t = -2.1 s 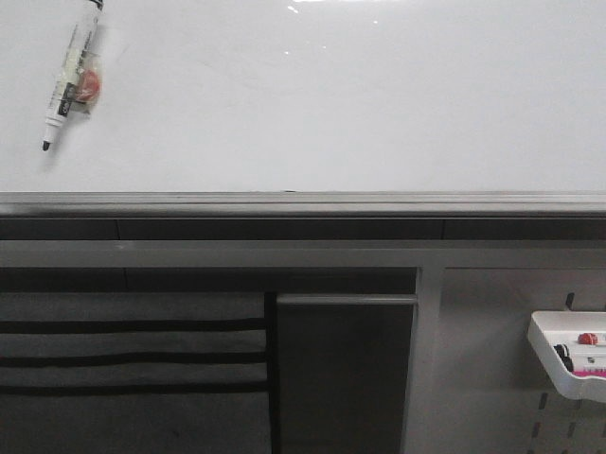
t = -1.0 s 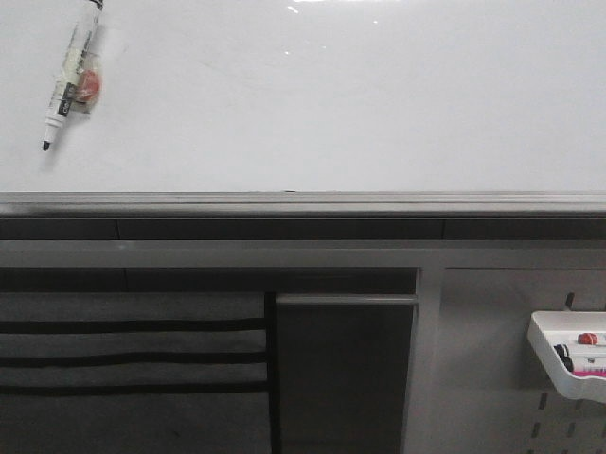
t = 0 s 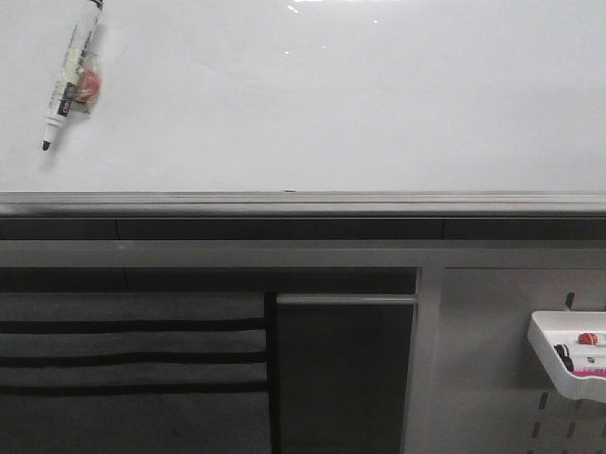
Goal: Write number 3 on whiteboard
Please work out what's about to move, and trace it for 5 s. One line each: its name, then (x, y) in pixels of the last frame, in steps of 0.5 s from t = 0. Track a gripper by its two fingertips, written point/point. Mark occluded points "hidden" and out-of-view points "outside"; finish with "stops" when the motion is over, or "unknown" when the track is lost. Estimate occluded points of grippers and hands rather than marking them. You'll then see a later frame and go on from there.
whiteboard marker with taped red magnet: (74, 72) (74, 72) (74, 72) (74, 72) (74, 72) (74, 72) (73, 72) (70, 72) (130, 78) (191, 83) (251, 89)
left gripper: outside outside outside outside outside outside (73, 119)/(46, 102) (98, 120)/(62, 110) (123, 143)/(103, 123) (148, 165)/(143, 136) (173, 187)/(183, 149)

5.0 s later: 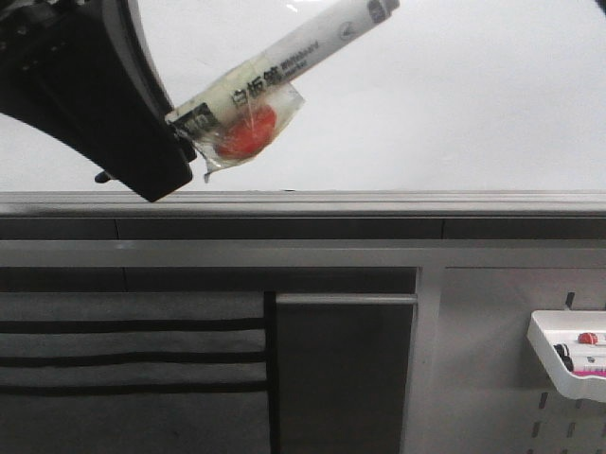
whiteboard marker with taped red magnet: (251, 89) (252, 90) (252, 91) (249, 93) (297, 63) (403, 38) (520, 15) (441, 25) (382, 36) (369, 56) (372, 80)
left gripper: (173, 187)/(183, 149) (173, 190)/(184, 152) (173, 190)/(185, 153) (171, 192)/(182, 156) (130, 105)/(145, 46) outside outside outside outside outside outside
right gripper: outside (289, 98)/(301, 47) (269, 105)/(279, 64) (273, 106)/(281, 66) (324, 70)/(327, 34) (444, 39)/(442, 16) (579, 10)/(571, 3) (483, 20)/(460, 7) (411, 34)/(388, 26) (394, 55)/(371, 48) (396, 79)/(374, 71)

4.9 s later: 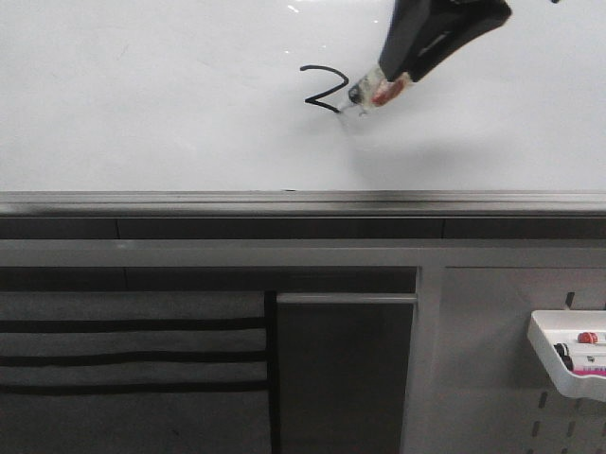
whiteboard marker with taped red magnet: (383, 77) (325, 92) (311, 3) (331, 14) (332, 14) (331, 13) (218, 43) (104, 73) (79, 90) stops
left gripper: outside outside (0, 68)/(1, 23) (239, 129)/(225, 61) (288, 136)/(275, 83) (286, 136)/(273, 83) (190, 137)/(184, 88) (94, 139)/(95, 92) (87, 141)/(77, 91) outside outside
right gripper: (409, 76)/(386, 68) (345, 93)/(324, 83) (369, 0)/(358, 0) (386, 9)/(377, 0) (386, 9)/(377, 0) (403, 23)/(398, 0) outside outside outside outside outside

